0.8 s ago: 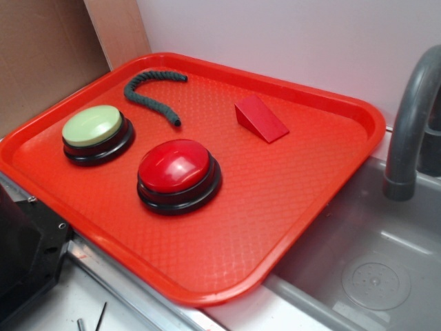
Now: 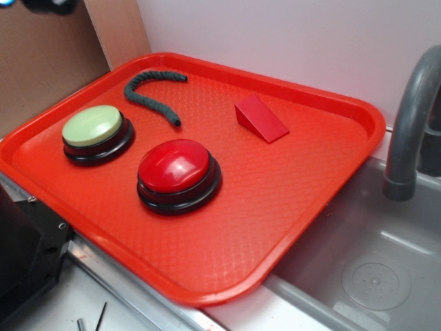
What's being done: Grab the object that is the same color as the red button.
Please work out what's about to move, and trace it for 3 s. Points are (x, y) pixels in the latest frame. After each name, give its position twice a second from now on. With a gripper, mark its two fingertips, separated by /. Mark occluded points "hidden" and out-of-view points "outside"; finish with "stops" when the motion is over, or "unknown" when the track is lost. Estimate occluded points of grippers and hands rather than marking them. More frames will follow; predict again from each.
red wedge block: (260, 119) (260, 119) (262, 117) (267, 115) (271, 112) (252, 82) (232, 51)
robot's right gripper: (18, 6)/(68, 9) (117, 50)/(180, 32) (191, 93)/(244, 68) (233, 112)/(281, 90) (246, 119)/(284, 104) (250, 116)/(277, 105) (232, 76)/(264, 69)

